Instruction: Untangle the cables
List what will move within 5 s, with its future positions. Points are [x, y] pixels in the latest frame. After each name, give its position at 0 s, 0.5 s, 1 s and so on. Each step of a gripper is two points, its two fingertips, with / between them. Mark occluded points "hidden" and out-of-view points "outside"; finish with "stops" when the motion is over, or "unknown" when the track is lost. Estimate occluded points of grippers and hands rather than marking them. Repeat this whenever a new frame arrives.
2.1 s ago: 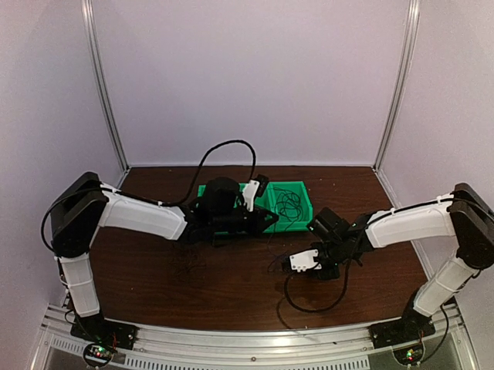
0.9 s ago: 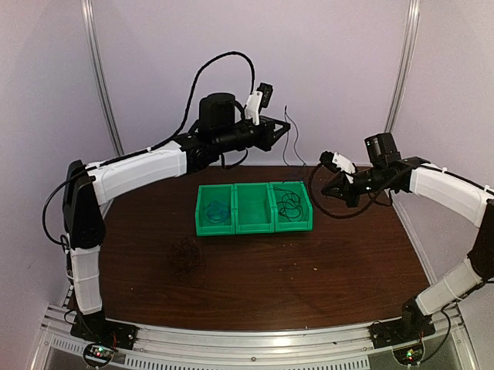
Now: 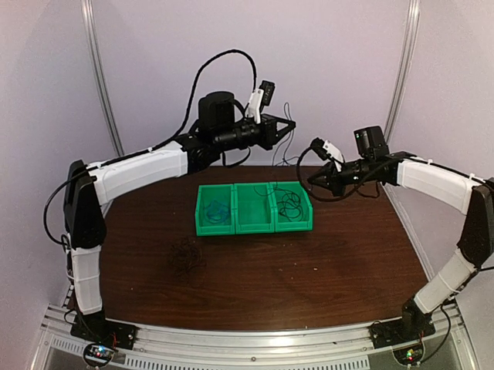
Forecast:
dark blue cable: [281, 158] [286, 176] [292, 171] [290, 190] [287, 193] [287, 194] [286, 205] [287, 198] [290, 188] [290, 200] [292, 210]
left gripper: [296, 123]/[296, 125] [301, 138]/[301, 140] [309, 128]/[309, 130] [300, 159]/[300, 161] [291, 167]/[291, 169] [282, 167]/[282, 169] [280, 173]/[280, 175] [286, 160]/[286, 162] [294, 147]/[294, 149] [296, 171]/[296, 172] [297, 190]/[297, 192]
right gripper: [307, 180]/[308, 182] [303, 184]/[303, 187] [299, 191]/[300, 193] [292, 201]/[293, 202] [291, 206]/[291, 208] [296, 205]/[296, 206] [310, 213]/[311, 216] [318, 210]/[319, 214] [325, 201]/[325, 208] [331, 201]/[325, 213] [334, 200]/[326, 211]

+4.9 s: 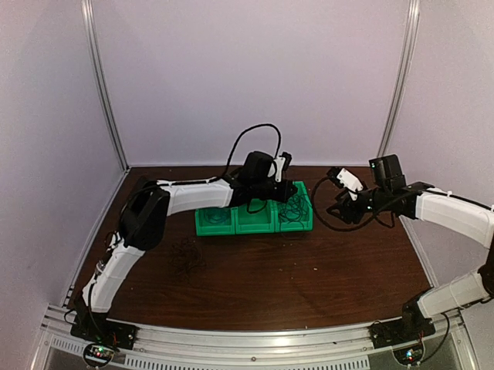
left gripper: [297, 189]/[297, 190] [295, 196]/[295, 198] [294, 196]/[293, 198] [274, 208]/[273, 211] [257, 216]/[256, 218] [254, 217]/[254, 219] [249, 214]/[249, 216] [244, 213]/[243, 215] [240, 213]/[239, 216] stops
right gripper: [334, 200]/[326, 211] [329, 200]/[323, 210] [311, 197]/[312, 201] [306, 198]/[307, 201] [309, 197]/[311, 200] [308, 197]/[310, 200] [296, 191]/[297, 194] [292, 205]/[294, 208] [291, 212]/[294, 215] [288, 209]/[291, 212] [286, 210]/[289, 212]

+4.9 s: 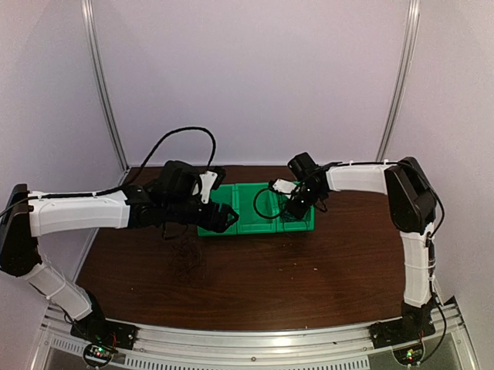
left gripper: [239, 216]/[238, 218] [237, 215]/[236, 217] [236, 214]/[235, 217] [236, 214]/[235, 217] [236, 214]/[235, 217] [234, 214]/[234, 216] [224, 212]/[223, 214] [209, 220]/[209, 225] [190, 241]/[193, 253] [179, 236]/[184, 249] [181, 231]/[187, 246]
right gripper: [283, 215]/[286, 217] [293, 205]/[295, 208] [292, 237]/[294, 240] [290, 238]/[292, 241] [287, 227]/[289, 229] [285, 196]/[287, 198] [289, 191]/[291, 194] [285, 204]/[285, 211] [254, 250]/[252, 264] [204, 275]/[210, 289] [202, 273]/[206, 285]

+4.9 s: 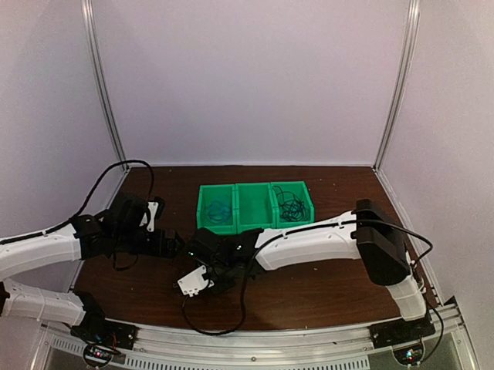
thin brown cable: [188, 256] [209, 240] [231, 223] [255, 208] [291, 198] [328, 187] [323, 182] [328, 170] [322, 173] [300, 205] [276, 240]
thin brown cable: [188, 258] [201, 261] [214, 263] [232, 264] [276, 259] [319, 253] [303, 257] [295, 261] [269, 267] [244, 272] [242, 273]
left gripper: [177, 232]/[184, 247] [206, 225]/[212, 238] [235, 219]/[241, 229] [262, 212]/[268, 221] [278, 201]/[288, 216] [293, 190]/[309, 210] [318, 205]/[329, 217] [313, 237]/[318, 241] [278, 247]/[280, 249] [246, 241]/[246, 243] [244, 242]/[245, 243]
right gripper: [198, 281]/[202, 294] [228, 219]/[231, 228] [259, 156]/[260, 161] [289, 101]/[289, 103] [316, 75]/[316, 77] [343, 50]/[343, 52] [343, 45]/[343, 47] [367, 14]/[367, 17] [389, 16]/[389, 18] [392, 98]/[393, 101] [353, 164]/[351, 178]

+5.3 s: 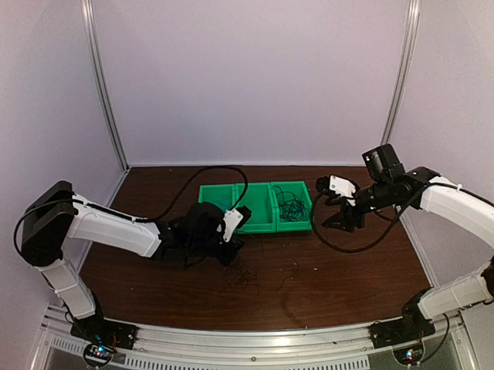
thin brown cable: [261, 262] [263, 258] [270, 257] [264, 263] [262, 253] [237, 219] [217, 223] [208, 231] [200, 239] [207, 242] [213, 246]
thin brown cable: [241, 273] [238, 270] [237, 270] [239, 269] [230, 259] [187, 237] [187, 246] [190, 254] [193, 262] [200, 265] [206, 266]
left gripper: [243, 243]/[244, 244] [241, 239]/[242, 240] [241, 238]/[242, 240] [245, 235]/[246, 236] [239, 220]/[240, 221] [184, 185]/[185, 186] [179, 196]/[179, 198] [196, 209]/[197, 211] [214, 222]/[214, 224] [219, 223]/[219, 225] [222, 223]/[222, 226]
right gripper: [326, 202]/[322, 224] [351, 204]/[347, 221] [385, 214]/[380, 229] [364, 242]/[358, 259] [359, 268]/[354, 281] [379, 270]/[376, 278] [376, 263]/[373, 272] [341, 224]/[338, 241] [298, 190]/[297, 213] [263, 202]/[262, 216] [232, 213]/[232, 218]

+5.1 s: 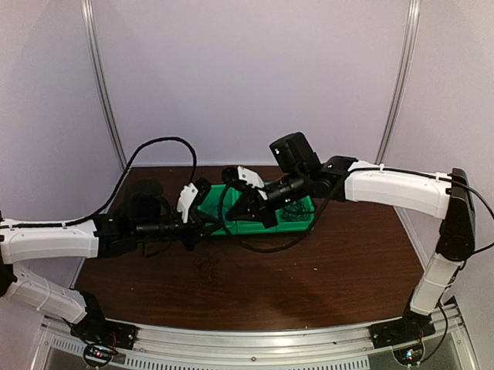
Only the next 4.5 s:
thin brown cable: [215, 247] [238, 205] [292, 138] [273, 135] [293, 128] [319, 120] [319, 125] [294, 143] [268, 162] [256, 182]
thin brown cable: [207, 267] [226, 262] [238, 261] [241, 261] [241, 261] [241, 261] [241, 262] [242, 265] [244, 269] [244, 270]
left gripper: [222, 224]/[222, 226] [246, 232]/[246, 234] [229, 261]/[230, 263] [207, 273]/[207, 276] [221, 261]/[225, 265] [239, 246]/[246, 253] [237, 238]/[246, 246] [214, 238]/[225, 245] [191, 238]/[203, 244] [181, 239]/[195, 244]
right gripper: [226, 216]/[226, 218] [245, 146]/[245, 149] [309, 33]/[309, 36] [306, 18]/[306, 21] outside outside outside outside [260, 103]/[260, 105] [254, 123]/[254, 126]

